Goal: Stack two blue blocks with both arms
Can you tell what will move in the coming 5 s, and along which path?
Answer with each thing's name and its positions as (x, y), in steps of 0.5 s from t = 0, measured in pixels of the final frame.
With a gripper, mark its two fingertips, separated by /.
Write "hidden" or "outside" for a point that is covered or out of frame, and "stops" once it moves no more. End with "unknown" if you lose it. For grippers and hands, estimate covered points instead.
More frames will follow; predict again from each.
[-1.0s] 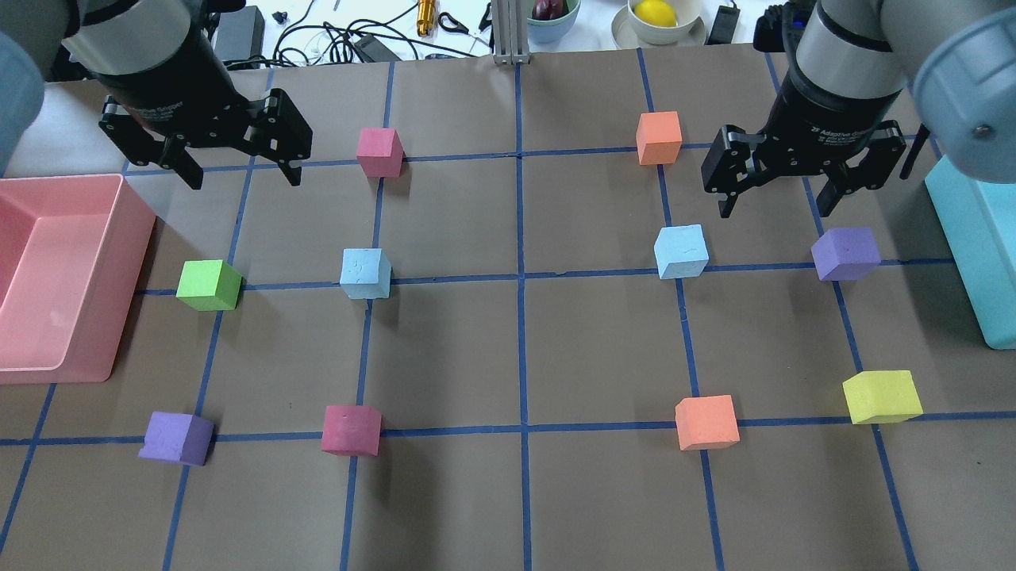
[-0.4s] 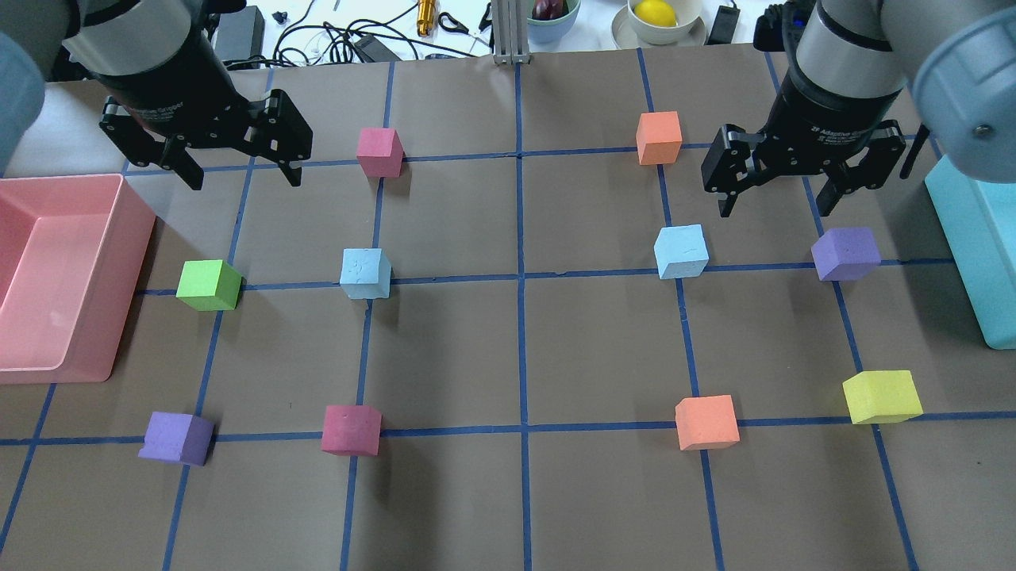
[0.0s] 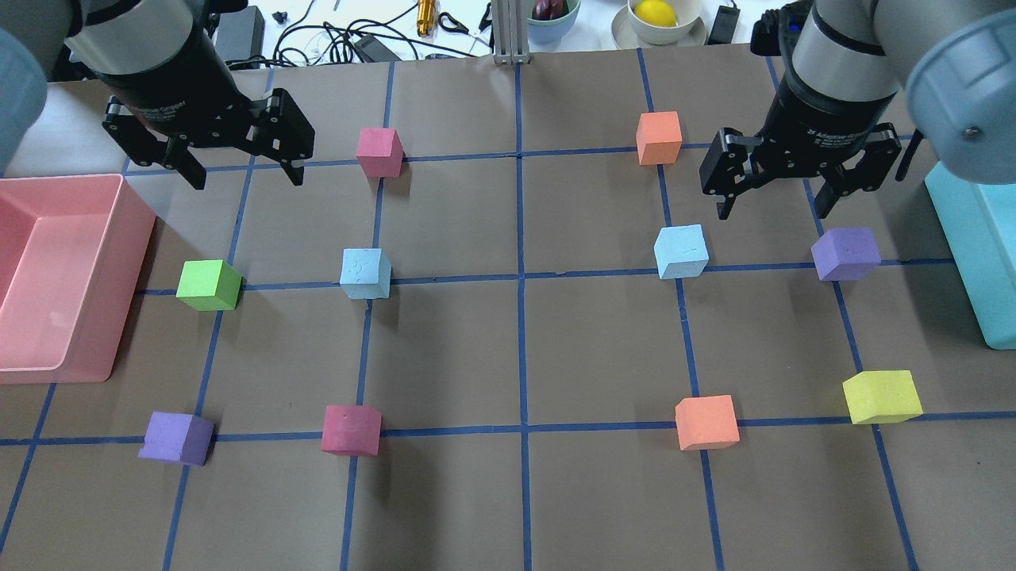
light blue block: (365, 273) (365, 273) (365, 273) (365, 273) (365, 273) (365, 273) (365, 273) (365, 274) (362, 266) (357, 253) (382, 253)
light blue block: (681, 251) (681, 251) (681, 251) (681, 251) (681, 251) (669, 253) (611, 267) (544, 319) (520, 341) stops
robot's left gripper: (209, 183)/(297, 178) (210, 181)/(298, 175) (224, 178)/(308, 173) (275, 189)/(344, 185) (307, 215)/(368, 212) (324, 238)/(382, 235) (336, 265)/(390, 265) (339, 278)/(391, 279) (348, 276)/(380, 277) (338, 249)/(371, 249) (330, 230)/(365, 230)
robot's right gripper: (725, 212)/(814, 211) (704, 199)/(781, 197) (675, 189)/(739, 188) (659, 217)/(718, 216) (657, 252)/(712, 251) (661, 251)/(696, 251) (574, 277)/(610, 280) (512, 331)/(548, 335) (505, 347)/(541, 350) (500, 346)/(545, 351) (500, 322)/(559, 329)

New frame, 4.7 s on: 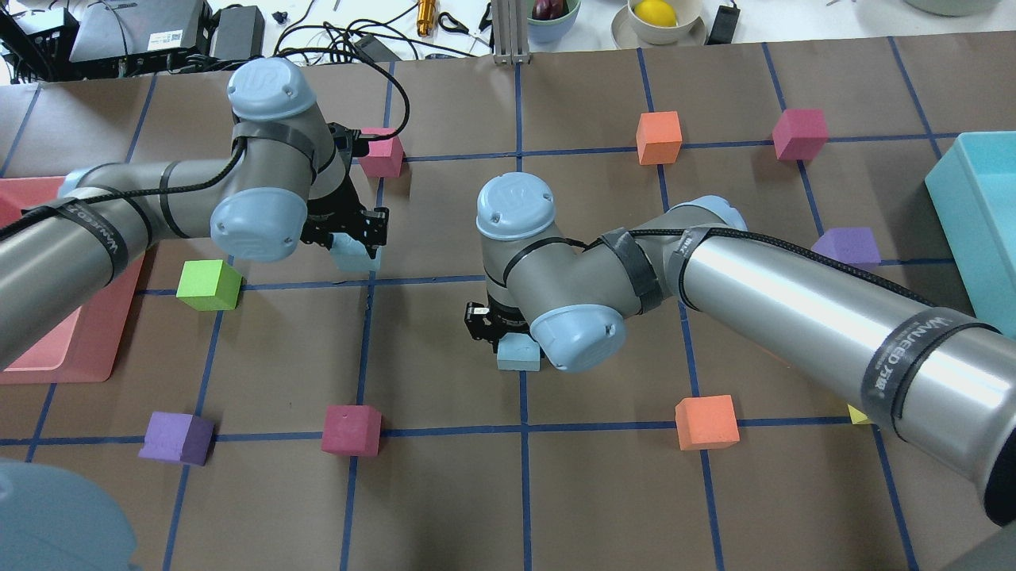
light blue block: (356, 249) (394, 255) (432, 262) (465, 276) (493, 299) (520, 322) (523, 328) stops
robot's left gripper: (334, 238)/(367, 239) (329, 230)/(365, 230) (383, 246)/(421, 246) (458, 289)/(497, 288) (499, 319)/(536, 318) (505, 326)/(541, 326) (506, 327)/(543, 327) (501, 337)/(538, 338) (499, 341)/(536, 341) (488, 338)/(545, 337) (447, 276)/(515, 270)
robot's right gripper: (497, 343)/(550, 348) (509, 301)/(569, 309) (578, 239)/(644, 248) (653, 199)/(728, 210) (678, 183)/(758, 193) (712, 184)/(797, 186) (730, 190)/(818, 192) (717, 202)/(804, 207) (716, 207)/(805, 212) stops

